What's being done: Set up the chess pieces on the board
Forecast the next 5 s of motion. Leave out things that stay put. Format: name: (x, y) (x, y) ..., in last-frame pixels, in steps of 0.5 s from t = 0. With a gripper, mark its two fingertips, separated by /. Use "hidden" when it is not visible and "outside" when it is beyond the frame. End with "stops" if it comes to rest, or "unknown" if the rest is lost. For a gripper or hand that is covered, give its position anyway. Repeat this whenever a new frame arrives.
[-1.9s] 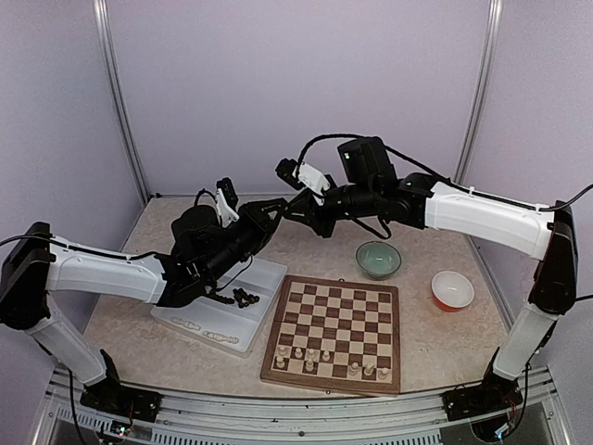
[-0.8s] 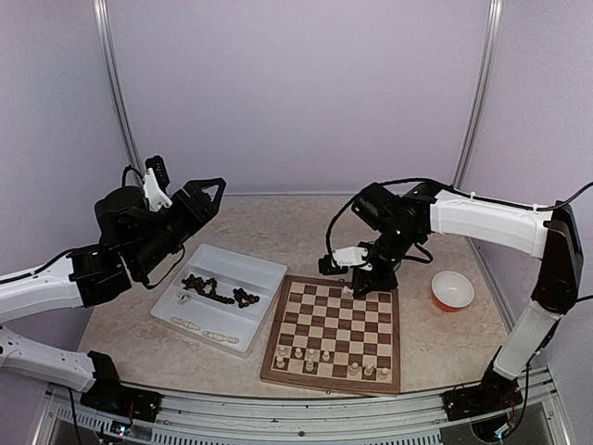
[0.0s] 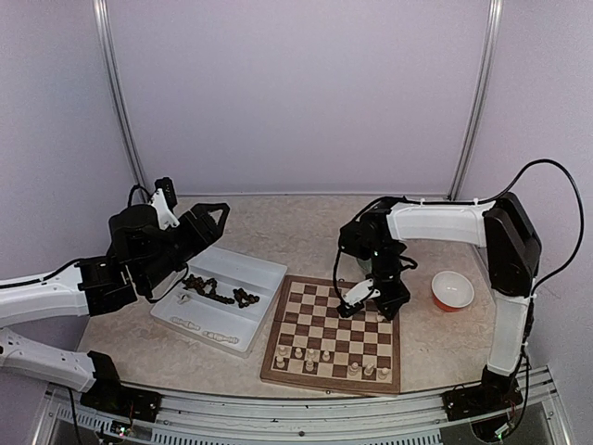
white pawn: (380, 317) (379, 316) (378, 316) (378, 316) (378, 316) hidden hidden hidden hidden (341, 354) (341, 354)
robot's left gripper: (210, 219)/(226, 206) (218, 225)/(234, 213) (196, 225)/(221, 215) (192, 215)/(218, 206) (199, 223)/(225, 214) (200, 229)/(225, 221) (201, 236)/(226, 227) (200, 236)/(225, 227) (202, 238)/(227, 229) (201, 294)/(221, 290) (177, 299)/(197, 296)
robot's right gripper: (391, 318)/(389, 315) (387, 314)/(383, 305) (390, 265)/(388, 249) (387, 303)/(384, 288) (379, 317)/(376, 304) (371, 320)/(370, 317) (341, 348)/(339, 345) (342, 358)/(340, 355) (343, 360)/(337, 349) (342, 302)/(338, 287) (347, 296)/(344, 281)

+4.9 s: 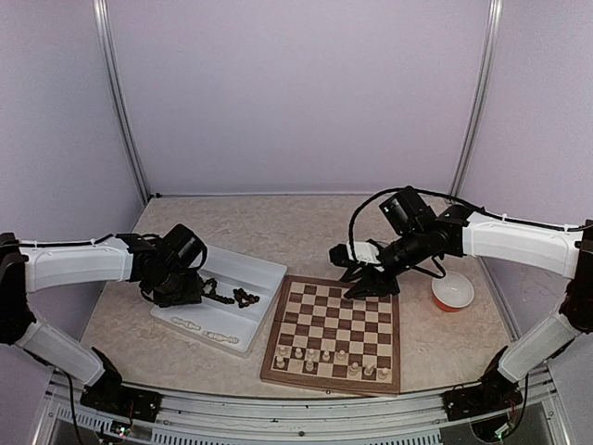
white pawn: hidden hidden hidden hidden (206, 306) hidden hidden hidden hidden (287, 238) hidden
white pawn: hidden hidden hidden hidden (215, 309) (218, 306) (221, 306) (224, 307) stops
robot's left gripper: (177, 299)/(198, 296) (177, 298)/(193, 299) (186, 302)/(194, 302) (217, 303)/(220, 304) (201, 299)/(215, 299) (196, 301)/(211, 302) (214, 308)/(226, 312) (215, 312)/(221, 313) (216, 292)/(221, 292) (268, 239)/(271, 238) (295, 271)/(299, 270)
robot's right gripper: (347, 296)/(344, 280) (347, 297)/(344, 281) (346, 298)/(344, 283) (346, 300)/(343, 285) (337, 288)/(336, 273) (338, 291)/(336, 277) (339, 295)/(337, 280) (338, 297)/(337, 283) (334, 288)/(333, 273) (306, 250)/(305, 232) (317, 277)/(310, 258)

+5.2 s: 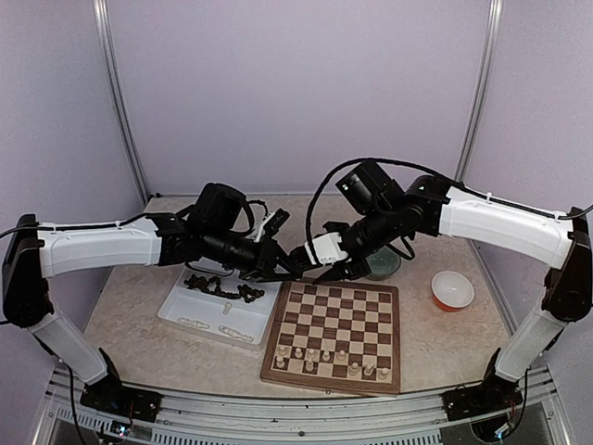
white pawn: hidden hidden hidden (326, 256) (330, 243) (329, 243) hidden hidden hidden hidden hidden
robot's left gripper: (298, 276)/(301, 275) (306, 287)/(309, 286) (305, 286)/(313, 283) (284, 232)/(298, 237) (316, 240)/(333, 247) (331, 236)/(341, 240) (329, 239)/(338, 243) (326, 243)/(330, 244) (335, 274)/(339, 277) (362, 320)/(365, 323) (358, 345)/(360, 348)
robot's right gripper: (315, 283)/(307, 264) (315, 290)/(308, 276) (313, 287)/(310, 281) (333, 250)/(332, 246) (329, 251)/(328, 248) (329, 252)/(328, 249) (330, 254)/(329, 251) (334, 259)/(330, 249) (389, 235)/(393, 219) (395, 233)/(402, 217) (394, 233)/(401, 218)

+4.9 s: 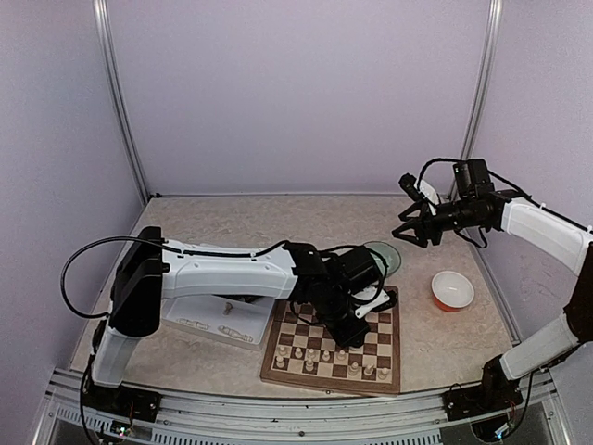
robot's left gripper: (358, 342)/(360, 346) (358, 352)/(360, 355) (359, 354)/(362, 358) (358, 355)/(362, 362) (343, 331)/(351, 344) (244, 302)/(260, 308) (220, 301)/(233, 303) (224, 310)/(233, 312) (232, 313)/(236, 314) (288, 292)/(292, 293) (312, 310)/(315, 310)
robot's right gripper: (394, 233)/(401, 218) (394, 233)/(401, 218) (394, 234)/(400, 218) (394, 234)/(400, 219) (393, 234)/(400, 219) (393, 236)/(399, 221) (393, 236)/(398, 221) (392, 237)/(398, 222) (390, 241)/(394, 227) (349, 282)/(344, 260) (331, 308)/(321, 282)

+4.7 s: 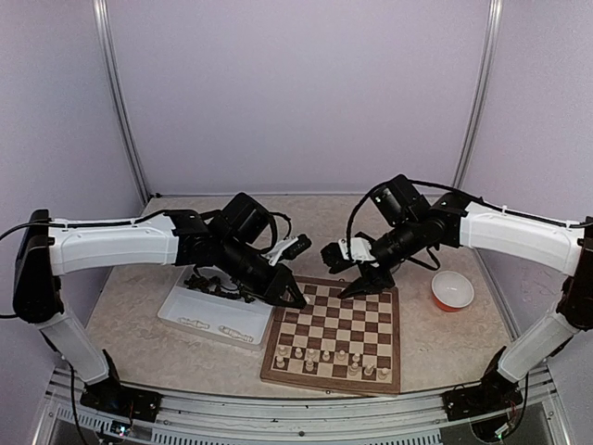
white pawn: hidden hidden hidden (330, 280) (336, 265) (339, 258) (340, 261) (340, 265) (341, 266) hidden hidden
robot's left gripper: (301, 305)/(304, 306) (316, 308)/(319, 308) (316, 311)/(318, 311) (306, 291)/(317, 298) (333, 262)/(347, 272) (331, 260)/(342, 269) (320, 247)/(331, 254) (326, 253)/(339, 262) (319, 248)/(333, 258) (341, 258)/(349, 263) (351, 254)/(355, 257)
robot's right gripper: (340, 297)/(332, 273) (322, 318)/(312, 294) (318, 313)/(316, 307) (326, 295)/(325, 289) (332, 274)/(331, 270) (332, 275)/(330, 270) (333, 279)/(330, 275) (334, 283)/(331, 278) (334, 283)/(331, 279) (334, 284)/(331, 280) (359, 271)/(353, 254)

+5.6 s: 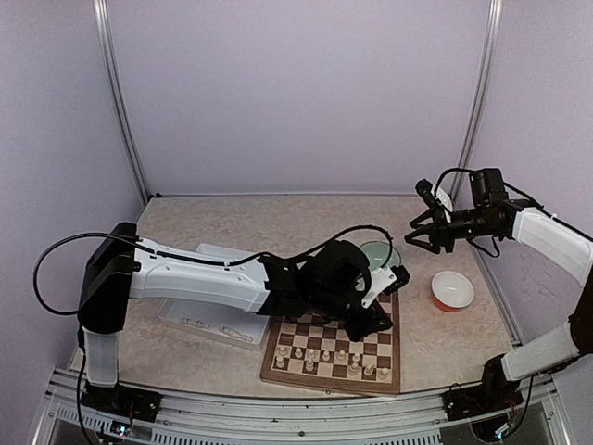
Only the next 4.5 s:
robot's left gripper: (387, 321)/(390, 325) (386, 345)/(388, 349) (378, 356)/(379, 360) (375, 354)/(379, 363) (375, 341)/(380, 353) (275, 271)/(290, 277) (218, 308)/(236, 310) (212, 327)/(231, 330) (224, 331)/(231, 333) (234, 308)/(240, 309)
robot's right gripper: (407, 238)/(412, 225) (406, 239)/(411, 226) (405, 241)/(410, 227) (404, 242)/(409, 229) (404, 243)/(408, 230) (403, 247)/(407, 234) (403, 249)/(407, 236) (403, 250)/(406, 237) (403, 251)/(406, 238) (399, 254)/(402, 241)

